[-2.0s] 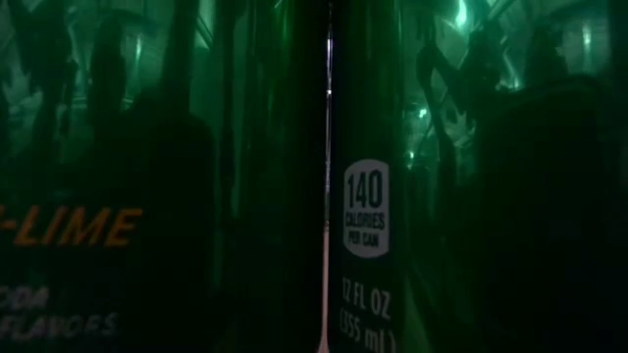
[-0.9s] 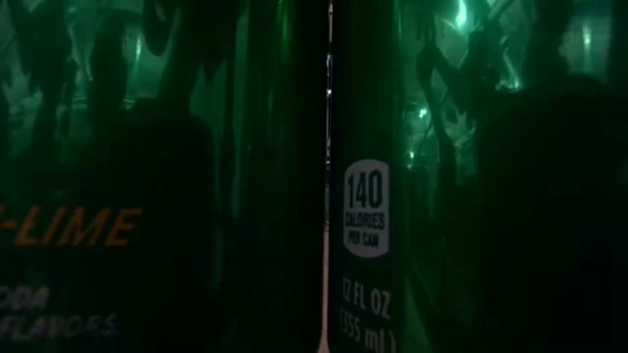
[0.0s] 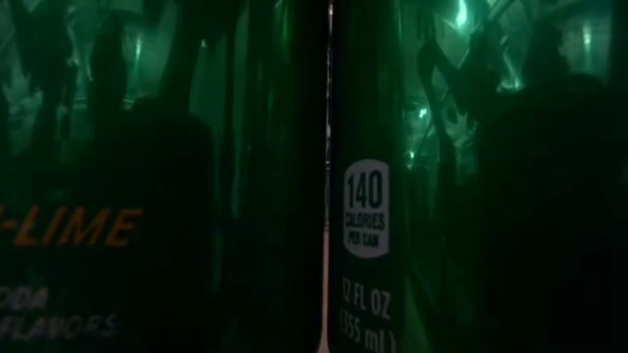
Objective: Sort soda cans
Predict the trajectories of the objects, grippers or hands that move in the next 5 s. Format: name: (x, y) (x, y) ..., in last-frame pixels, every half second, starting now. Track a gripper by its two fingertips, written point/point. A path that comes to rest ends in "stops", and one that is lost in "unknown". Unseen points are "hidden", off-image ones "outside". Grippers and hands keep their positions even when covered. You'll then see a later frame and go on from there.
green Sprite can: (152, 162) (152, 162) (152, 162) (152, 162) (152, 162) (152, 162) (152, 162) (152, 162) (152, 162) (150, 162) (139, 162)

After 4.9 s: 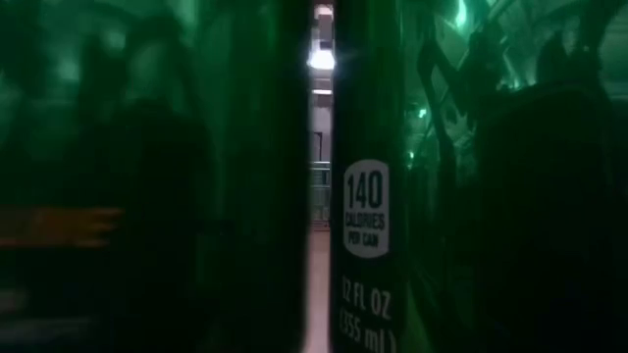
green Sprite can: (486, 162) (480, 162) (478, 162) (498, 159) (510, 111) (427, 32) (365, 36) (352, 68) (349, 111) (346, 158) (347, 183)
green Sprite can: (141, 162) (132, 162) (126, 162) stops
right gripper: outside outside (313, 55)/(615, 26) (347, 56)/(622, 31) (388, 25)/(624, 11) outside (332, 20)/(377, 29) (336, 51)/(368, 62) (339, 97)/(358, 109) (338, 145)/(355, 159) (342, 170)/(354, 183)

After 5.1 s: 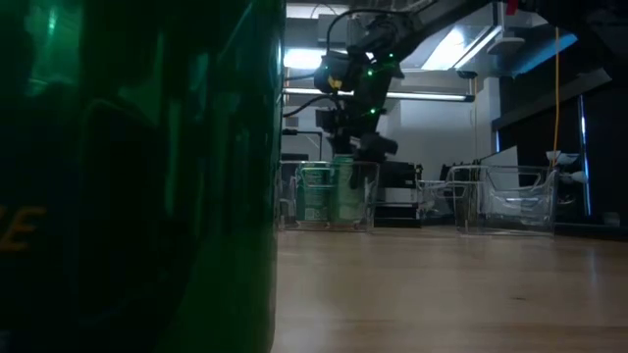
right gripper: (342, 175)/(354, 188) (341, 176)/(354, 188) (337, 160)/(350, 173) (333, 172)/(355, 180) (338, 143)/(361, 152) (344, 66)/(367, 70) (347, 17)/(371, 10) outside outside outside outside

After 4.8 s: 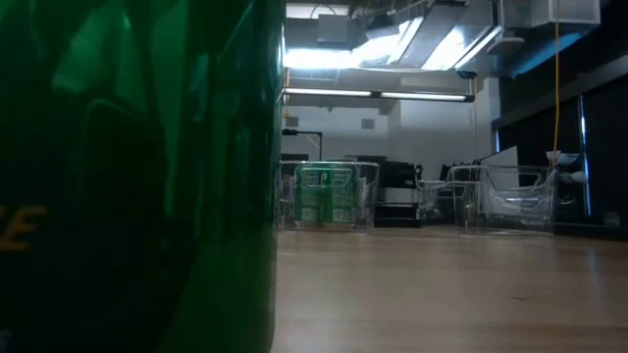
green Sprite can: (126, 162) (122, 162) (126, 157) (132, 152) (198, 105) (282, 33) (303, 54) (308, 100) (313, 145) (309, 163) (304, 181)
right gripper: outside outside outside outside (201, 15)/(255, 22) outside outside outside (302, 126)/(308, 138) (297, 144)/(302, 157) (292, 163)/(295, 176)

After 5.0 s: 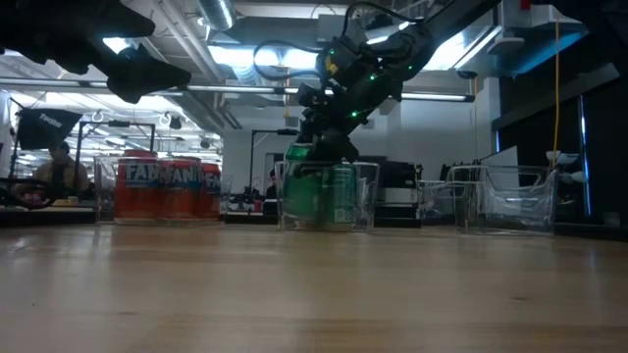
right gripper: (292, 163)/(295, 176) (293, 163)/(297, 176) (289, 161)/(300, 173) (303, 110)/(325, 119) outside outside outside outside outside outside outside

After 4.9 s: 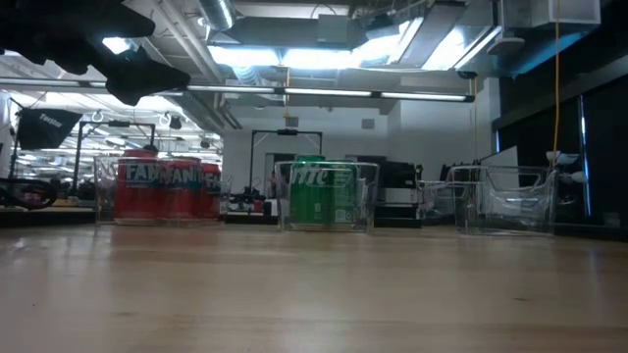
blue and silver Red Bull can: hidden hidden hidden hidden (542, 103) (470, 107) (473, 135) (482, 165) (485, 184) (484, 194) (484, 197)
left gripper: (189, 79)/(154, 27) (189, 79)/(154, 27) (189, 79)/(154, 27) (189, 79)/(154, 27) (189, 79)/(154, 27) (189, 79)/(154, 27) (189, 79)/(154, 27) (191, 77)/(154, 28) (198, 79)/(170, 41) (206, 87)/(192, 58) (209, 91)/(200, 64)
right gripper: outside outside outside outside (522, 73)/(572, 82) (461, 84)/(487, 91) (464, 116)/(482, 122) (472, 146)/(489, 153) (478, 166)/(494, 172) (477, 173)/(494, 180) (475, 175)/(495, 181)

